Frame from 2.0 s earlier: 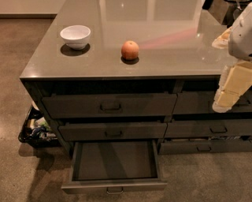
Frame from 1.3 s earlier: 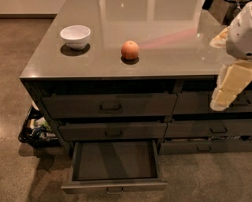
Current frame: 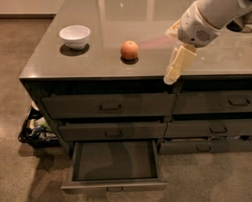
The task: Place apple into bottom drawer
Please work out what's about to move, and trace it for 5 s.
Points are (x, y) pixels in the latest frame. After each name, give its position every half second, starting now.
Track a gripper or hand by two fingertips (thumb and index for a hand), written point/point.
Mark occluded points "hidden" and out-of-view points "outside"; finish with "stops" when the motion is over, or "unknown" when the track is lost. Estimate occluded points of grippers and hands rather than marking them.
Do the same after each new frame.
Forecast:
robot gripper: (168, 82)/(166, 34) (155, 73)/(158, 31) (147, 67)/(153, 29) (140, 62)/(150, 27) (134, 58)/(146, 24) (133, 57)/(146, 28) (130, 56)/(144, 36) (129, 57)/(143, 36) (123, 57)/(139, 36) (118, 57)/(135, 36) (116, 59)/(134, 38)

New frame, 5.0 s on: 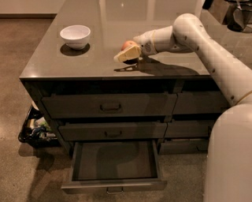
red-orange apple: (130, 50) (130, 50) (130, 50) (130, 50) (132, 51) (138, 54) (150, 58) (158, 69) (165, 82) (163, 90) (163, 92)
robot gripper: (116, 59)/(134, 38) (116, 58)/(132, 39) (117, 55)/(126, 42) (118, 54)/(125, 43) (121, 54)/(128, 44) (127, 57)/(134, 46) (137, 61)/(144, 50) (145, 71)/(153, 60) (151, 84)/(159, 73) (150, 92)/(160, 80) (150, 94)/(160, 82)

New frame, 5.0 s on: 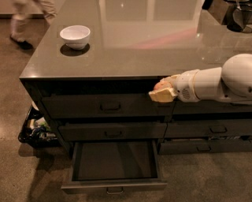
red-orange apple: (163, 92) (163, 105) (156, 121) (149, 133) (145, 138) (143, 141) (145, 143) (141, 146) (135, 150) (130, 153) (128, 154)
robot gripper: (150, 94)/(160, 82) (149, 107)/(160, 94) (142, 123)/(155, 109) (136, 135)/(149, 121) (133, 140)/(146, 127) (131, 143)/(145, 131) (133, 144)/(147, 133) (129, 147)/(143, 137) (124, 150)/(138, 141) (120, 152)/(133, 145) (119, 153)/(132, 146)
human hand: outside outside outside outside outside outside (20, 17)/(24, 21) (6, 23)/(11, 28) outside outside outside

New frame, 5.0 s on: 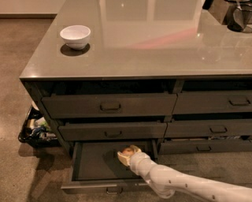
red-orange apple: (128, 154) (125, 156) (124, 156) (125, 155) (128, 154) (133, 153) (138, 153) (138, 155) (134, 157) (130, 159) (127, 160)
robot gripper: (119, 153)/(132, 146) (116, 155)/(128, 149) (115, 155)/(127, 150) (116, 154)/(129, 149) (120, 152)/(133, 148) (125, 151)/(137, 147) (131, 151)/(143, 148) (130, 153)/(143, 150) (126, 155)/(138, 152) (122, 158)/(134, 154) (119, 159)/(131, 155)

